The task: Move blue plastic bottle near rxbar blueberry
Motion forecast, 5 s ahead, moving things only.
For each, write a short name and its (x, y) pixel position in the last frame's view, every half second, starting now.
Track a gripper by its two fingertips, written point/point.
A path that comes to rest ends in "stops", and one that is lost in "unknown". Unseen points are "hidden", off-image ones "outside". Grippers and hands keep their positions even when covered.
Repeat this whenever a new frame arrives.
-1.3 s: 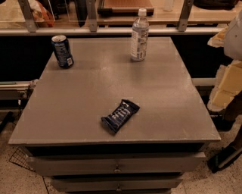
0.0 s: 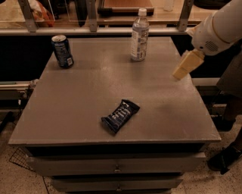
clear plastic water bottle: (140, 37) (140, 37) (140, 37) (140, 37) (140, 37) (140, 37) (140, 37) (142, 35) (145, 32) (157, 39) (165, 53)
robot gripper: (175, 78)/(188, 31) (162, 70)/(179, 30) (149, 63)/(171, 28) (139, 56)/(164, 27) (132, 50)/(161, 26) (126, 44)/(155, 25) (127, 38)/(146, 28) (132, 35)/(148, 27) (135, 31)/(151, 25) (145, 41)/(164, 31) (153, 55)/(172, 44)

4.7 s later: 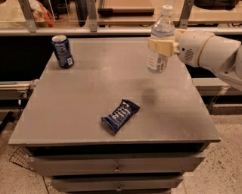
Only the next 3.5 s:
clear plastic water bottle: (161, 42) (168, 58) (166, 70) (158, 71) (152, 74) (148, 75) stops
robot gripper: (149, 44)/(168, 33) (155, 60)/(174, 49) (154, 71)/(173, 60) (146, 73)/(165, 61) (140, 75)/(159, 63) (137, 79)/(157, 65) (137, 87)/(160, 63) (137, 94)/(164, 62)

